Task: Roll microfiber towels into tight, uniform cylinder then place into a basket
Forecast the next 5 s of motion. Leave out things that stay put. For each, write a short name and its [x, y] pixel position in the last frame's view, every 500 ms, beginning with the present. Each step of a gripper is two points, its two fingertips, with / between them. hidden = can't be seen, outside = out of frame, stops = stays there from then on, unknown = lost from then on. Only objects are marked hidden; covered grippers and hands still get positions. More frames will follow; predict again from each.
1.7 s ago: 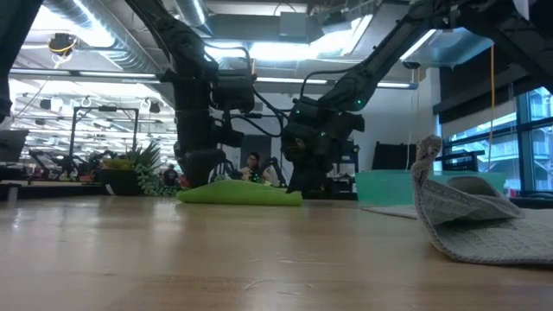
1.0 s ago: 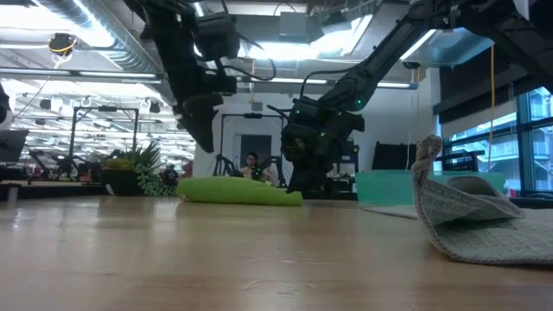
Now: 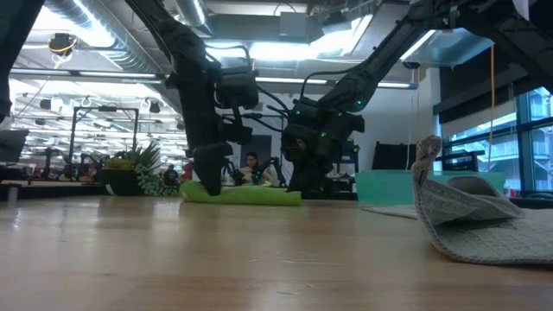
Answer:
robot's right gripper: [289, 199]/[290, 200] [287, 197]/[290, 200] [286, 181]/[289, 188] [296, 166]/[300, 170] [315, 140]/[319, 140] [299, 149]/[300, 148] [293, 145]/[293, 144] [290, 143]/[290, 143] [281, 137]/[282, 136] stops

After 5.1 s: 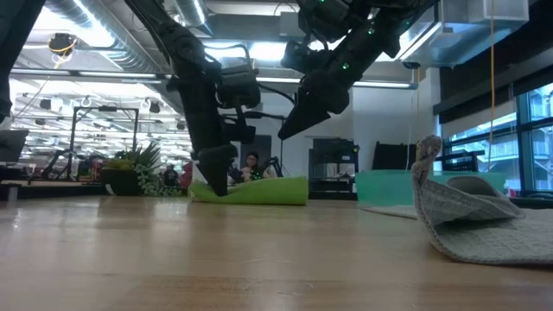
green microfiber towel: [250, 192] [244, 192] [239, 192] stops
robot's left gripper: [220, 201]/[222, 203] [212, 204]/[213, 206] [198, 207]/[197, 210] [198, 206]/[198, 209] [198, 206]/[198, 209] [199, 206]/[198, 209] [200, 205]/[199, 208] [206, 204]/[206, 207] stops
robot's right gripper: [280, 137]/[281, 135] [281, 137]/[281, 135] [279, 134]/[277, 136] [274, 170]/[274, 167] [265, 191]/[268, 186] [266, 202]/[268, 199] [267, 213]/[269, 211] stops

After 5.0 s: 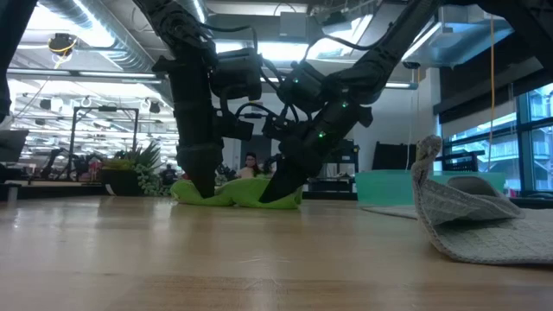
green microfiber towel: [237, 194] [237, 193] [237, 193] [238, 193] [238, 192] [240, 191] [241, 190] [239, 190] [238, 189] [239, 182] [238, 188]
robot's left gripper: [206, 203]/[206, 207] [206, 203]/[206, 207] [206, 203]/[206, 207] [206, 203]/[206, 207] [207, 203]/[207, 207] [208, 203]/[208, 207] [214, 202]/[215, 205] [213, 202]/[214, 206] [211, 195]/[211, 196] [220, 159]/[220, 159] [215, 161]/[217, 161]

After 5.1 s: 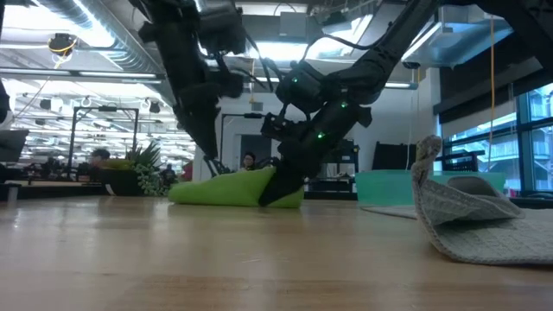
green microfiber towel: [238, 190] [264, 166] [291, 143] [336, 129] [390, 129] [412, 135] [417, 155] [422, 173] [425, 183] stops
robot's left gripper: [213, 156]/[215, 156] [202, 108]/[204, 106] [199, 103]/[201, 101] [199, 103]/[201, 101] [202, 102]/[204, 100] [209, 98]/[211, 96] [209, 98]/[211, 96] [214, 95]/[215, 93] [225, 87]/[225, 86] stops
robot's right gripper: [267, 210]/[267, 210] [282, 171]/[283, 171] [312, 150]/[312, 150] [352, 121]/[352, 121] [410, 129]/[410, 129] [427, 135]/[427, 134] [436, 152]/[435, 151] [440, 172]/[439, 171] [448, 190]/[446, 189] [451, 192]/[446, 190] [450, 193]/[438, 189]

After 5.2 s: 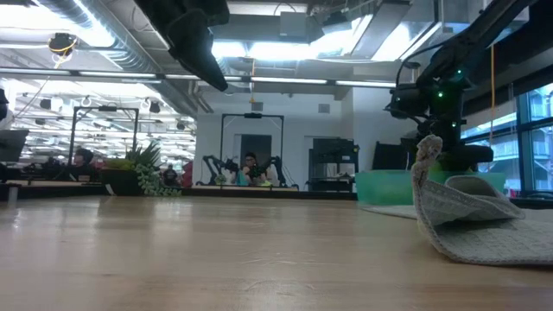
gray waffle-weave towel: [494, 223] [494, 223] [494, 223] [494, 223] [494, 223] [494, 223] [494, 223] [494, 223] [494, 223] [493, 223] [480, 223]
robot's left gripper: [225, 88]/[225, 86] [225, 88]/[225, 86] [225, 88]/[225, 86] [225, 88]/[225, 86] [228, 85]/[229, 84] [228, 85]/[229, 83] [241, 91]/[243, 89] [300, 106]/[301, 105] [357, 144]/[360, 145] [378, 188]/[380, 189] [351, 208]/[353, 210]
robot's right gripper: [447, 193]/[434, 187] [452, 191]/[438, 186] [443, 172]/[431, 168] [413, 180]/[411, 174] [424, 194]/[419, 188] [417, 187]/[412, 180] [401, 135]/[401, 131] [408, 90]/[405, 90] [420, 82]/[417, 83] [431, 83]/[426, 84] [431, 83]/[426, 84]

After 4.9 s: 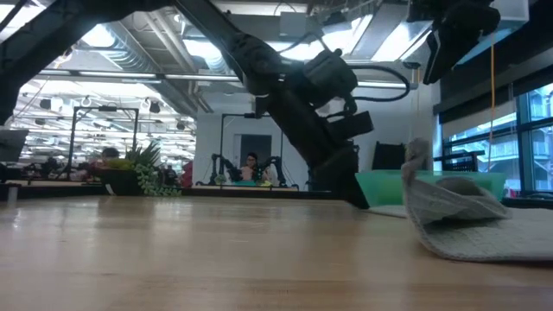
gray waffle-weave towel: [486, 223] [460, 223] [429, 220] [399, 218] [399, 218] [399, 218] [399, 218] [400, 218] [408, 215] [424, 207] [441, 199]
robot's left gripper: [360, 205]/[362, 207] [307, 217]/[307, 219] [243, 191]/[242, 194] [253, 132]/[253, 133] [215, 95]/[215, 94] [198, 80]/[198, 78] [197, 73]/[198, 72] [200, 71]/[200, 70] [200, 71]/[201, 70] [221, 88]/[223, 88] [252, 130]/[254, 131]
robot's right gripper: [431, 83]/[426, 84] [432, 82]/[427, 85] [431, 82]/[426, 84] [429, 79]/[423, 82] [376, 77]/[362, 79] [338, 125]/[310, 128] [339, 179]/[303, 180] [315, 208]/[283, 198] [319, 192]/[317, 191] [400, 130]/[400, 130] [466, 130]/[466, 130]

